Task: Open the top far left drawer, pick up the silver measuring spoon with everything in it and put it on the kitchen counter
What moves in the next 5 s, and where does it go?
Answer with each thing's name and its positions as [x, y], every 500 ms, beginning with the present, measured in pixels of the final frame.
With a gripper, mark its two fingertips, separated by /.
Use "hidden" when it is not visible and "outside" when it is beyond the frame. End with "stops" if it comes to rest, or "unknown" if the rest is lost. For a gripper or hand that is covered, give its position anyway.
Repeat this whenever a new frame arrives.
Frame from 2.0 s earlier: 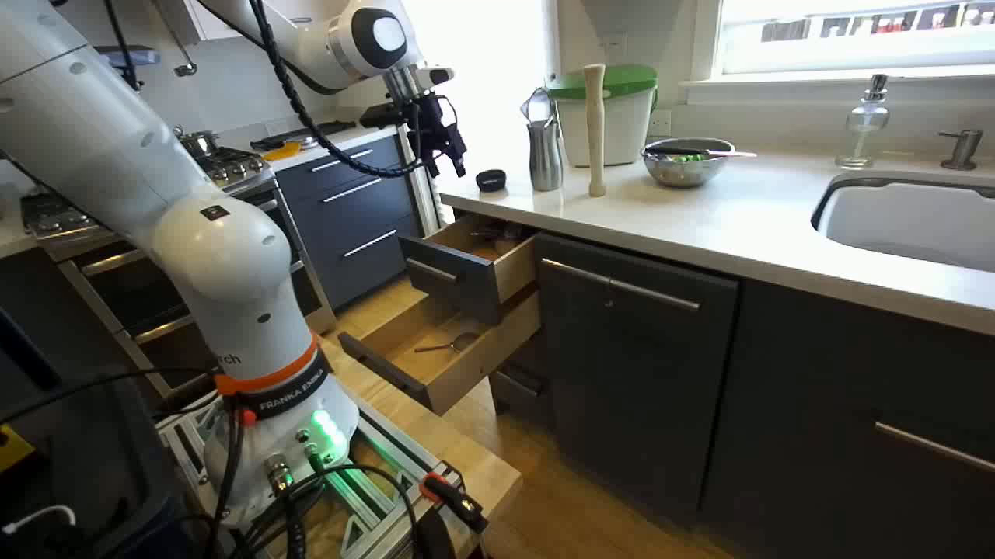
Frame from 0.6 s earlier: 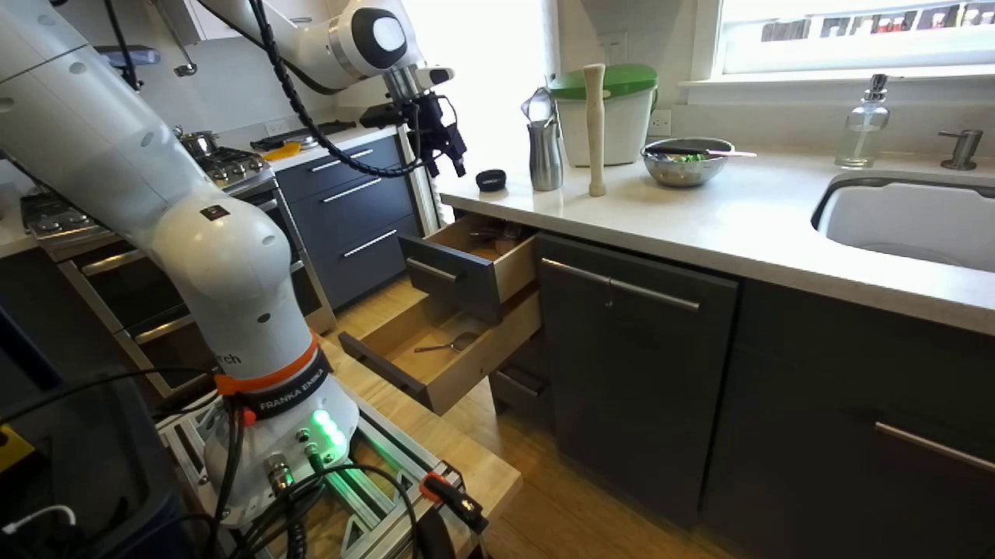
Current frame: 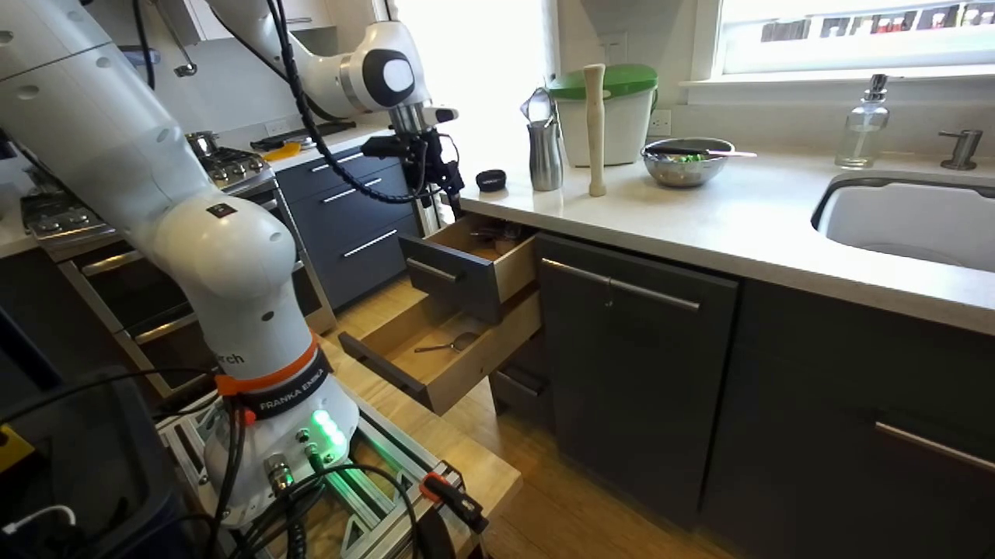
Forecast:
dark-fronted wooden drawer: [476, 261] [476, 261] [476, 261] [460, 271] [442, 285] stops
nested silver measuring cups and spoons: [497, 238] [497, 238] [497, 238] [482, 247] [461, 263] [454, 267] stops
gripper: [457, 209]/[430, 207] [464, 229]/[434, 222] [459, 245]/[431, 237] [429, 263]/[402, 254] [432, 252]/[410, 245] [446, 244]/[424, 236] [454, 255]/[434, 243] [457, 254]/[437, 240] [465, 258]/[445, 244] [463, 269]/[451, 261] [456, 269]/[451, 266]

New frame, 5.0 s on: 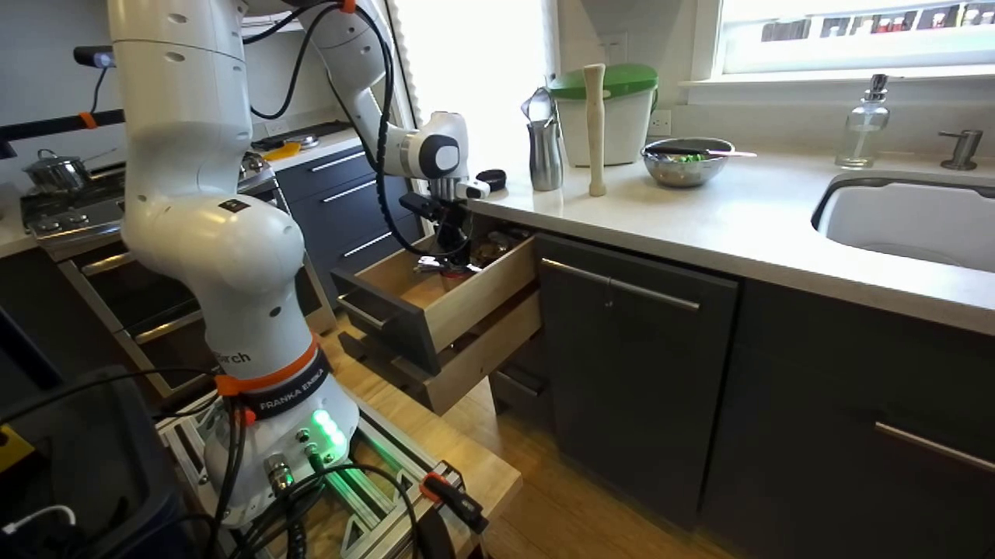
nested silver measuring cups and spoons: [449, 270] [448, 255] [446, 239] [456, 220] [467, 201] [503, 193] [544, 187] [579, 182] [589, 183] [596, 184] [607, 191]
gripper: [456, 269]/[451, 266] [447, 270]/[443, 267] [449, 234]/[444, 233] [461, 193]/[457, 192] [467, 193]/[462, 193] [515, 173]/[510, 173] [556, 168]/[550, 169] [585, 175]/[577, 175] [591, 178]/[582, 179] [596, 178]/[586, 179] [607, 186]/[596, 187]

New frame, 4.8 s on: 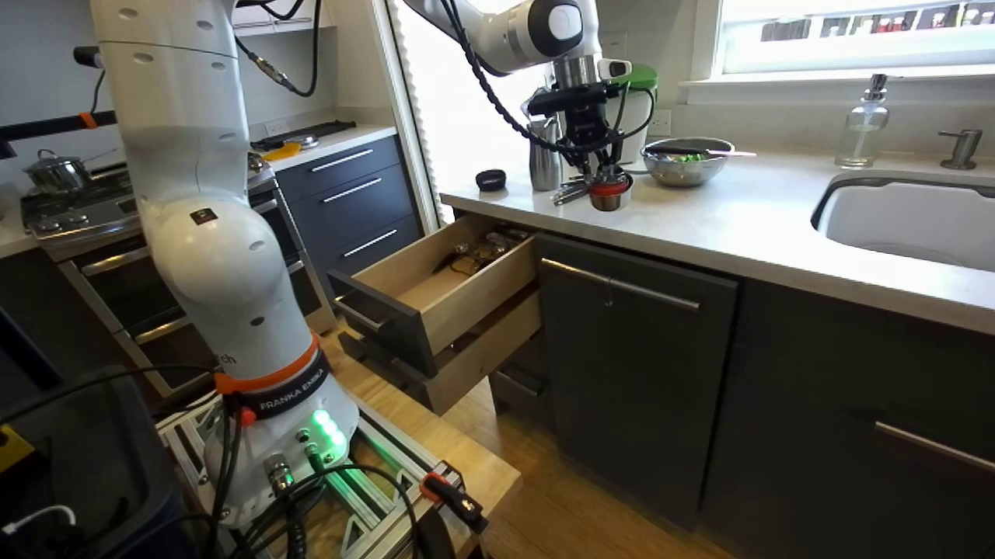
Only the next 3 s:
nested silver measuring cups and spoons: [602, 189] [616, 194] [623, 198] [630, 202] stops
gripper: [601, 184]/[591, 185] [615, 190]/[604, 191] [625, 195]/[614, 196] [641, 190]/[613, 192] [650, 165]/[607, 170] [616, 144]/[572, 152] [553, 156]/[512, 163]

